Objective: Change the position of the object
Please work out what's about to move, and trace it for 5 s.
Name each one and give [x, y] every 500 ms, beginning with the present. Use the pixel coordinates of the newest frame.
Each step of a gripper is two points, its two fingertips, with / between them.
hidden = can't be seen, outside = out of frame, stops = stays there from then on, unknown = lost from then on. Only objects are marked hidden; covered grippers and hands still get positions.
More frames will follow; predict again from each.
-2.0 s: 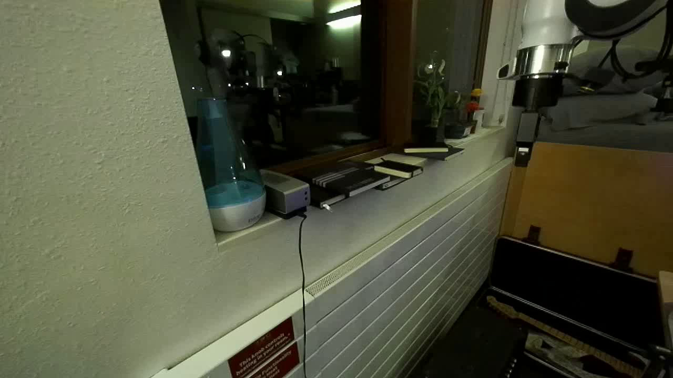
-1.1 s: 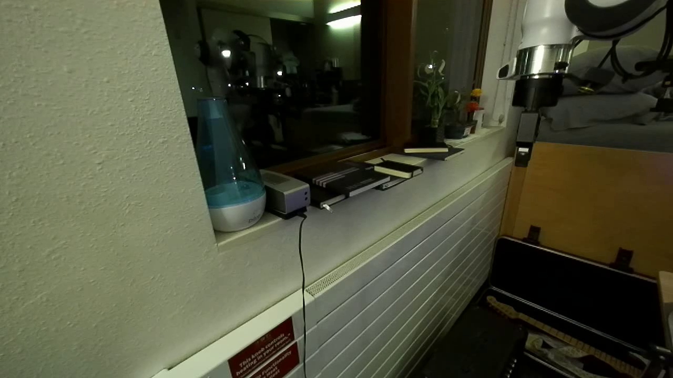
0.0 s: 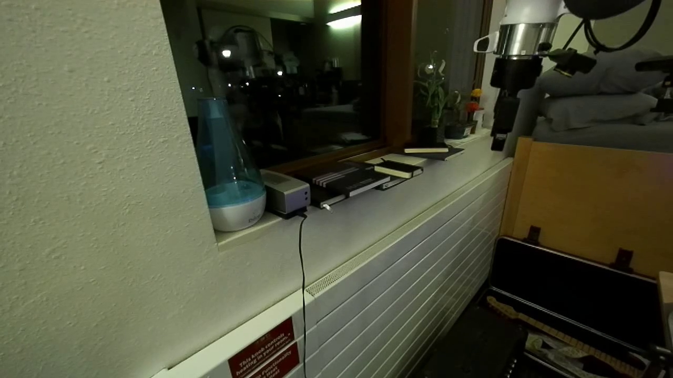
gripper: [496, 137]/[496, 150] [465, 140]/[473, 164] [442, 149]/[453, 179] [434, 160]/[448, 196] [423, 147]/[433, 185] [404, 144]/[411, 183] [385, 153]/[392, 192] [371, 153]/[376, 191] [364, 152]/[367, 189] [361, 153]/[362, 186] [358, 162]/[359, 178]

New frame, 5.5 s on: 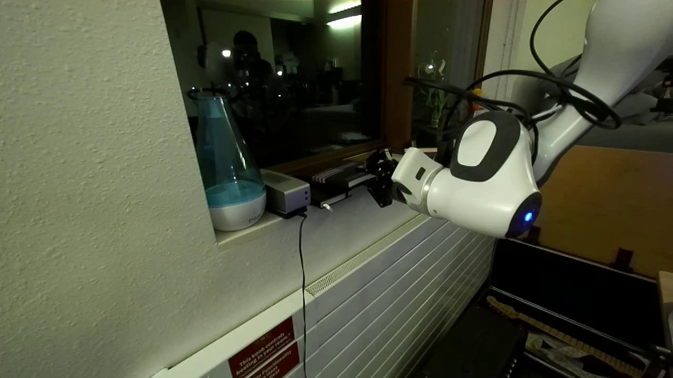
black notebook with white stripes: [348, 176] [348, 170] [350, 141] [363, 118] [379, 112] [387, 109] [396, 106] [404, 95] [409, 80] [411, 75] [413, 70]
gripper: [358, 168]/[358, 172] [359, 163]/[359, 168] [361, 136]/[360, 140] [374, 114]/[374, 118] [390, 108]/[390, 112] [396, 103]/[395, 108] [406, 104]/[405, 108] [413, 90]/[412, 94] [418, 80]/[418, 84] [420, 74]/[419, 78] [422, 68]/[421, 72]

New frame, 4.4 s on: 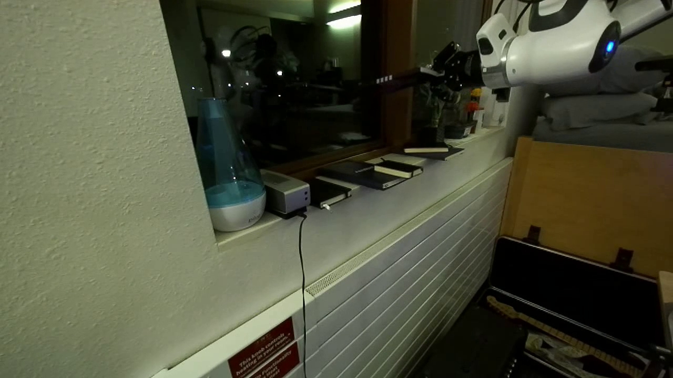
black notebook with white stripes: [411, 76] [413, 71] [413, 74] [406, 81] [410, 89] [412, 95] [412, 99] [412, 102] [417, 105] [422, 109] [426, 115]
gripper: [420, 76]/[420, 80] [421, 68]/[420, 72] [422, 72]/[422, 76] [413, 78]/[413, 82] [416, 85]/[416, 89] [419, 90]/[419, 94] [417, 93]/[418, 97] [417, 94]/[418, 98] [423, 95]/[423, 99] [427, 102]/[427, 106] [430, 108]/[431, 112]

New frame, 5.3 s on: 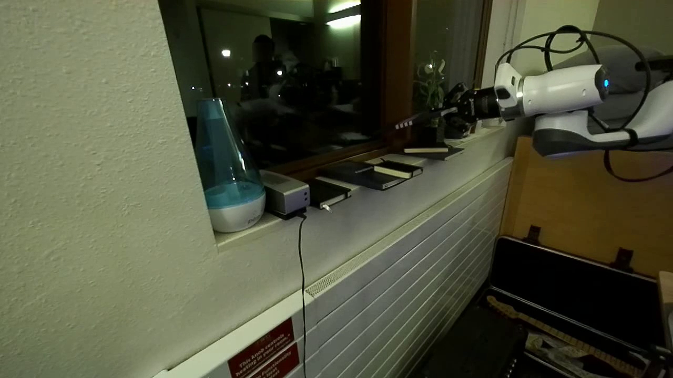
black notebook with white stripes: [427, 118] [427, 126] [424, 145] [421, 156] [418, 158] [416, 158] [414, 157] stops
gripper: [431, 111]/[432, 114] [431, 112]/[432, 116] [433, 147]/[433, 150] [431, 153]/[432, 156] [429, 157]/[430, 160] [428, 160]/[429, 163] [426, 159]/[428, 162] [424, 157]/[426, 160] [425, 157]/[429, 165] [425, 151]/[433, 171] [421, 135]/[427, 162]

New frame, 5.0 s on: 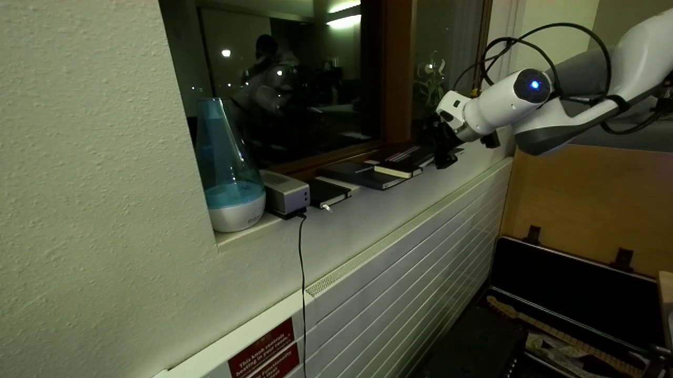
gripper: [421, 135]/[427, 162] [418, 137]/[422, 155] [416, 143]/[417, 148] [414, 146]/[415, 150] [414, 148]/[415, 152] [415, 147]/[416, 150] [417, 141]/[420, 154] [420, 139]/[427, 164] [424, 144]/[433, 170] [433, 147]/[445, 172] [441, 142]/[455, 165]

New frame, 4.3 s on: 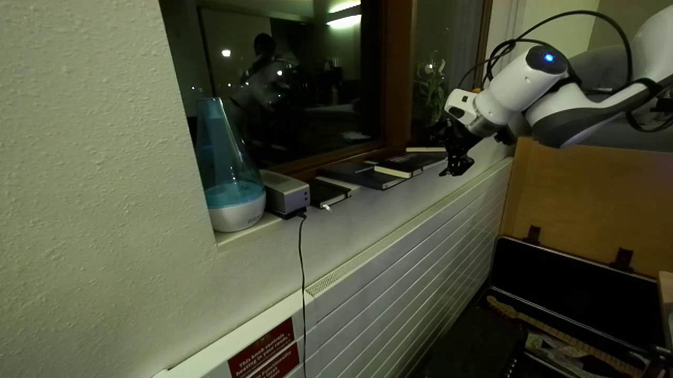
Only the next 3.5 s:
gripper: [429, 147]/[441, 173] [438, 143]/[451, 167] [448, 140]/[462, 161] [456, 137]/[468, 156] [460, 126]/[459, 140] [469, 122]/[458, 129] [476, 125]/[459, 130] [476, 127]/[458, 131]

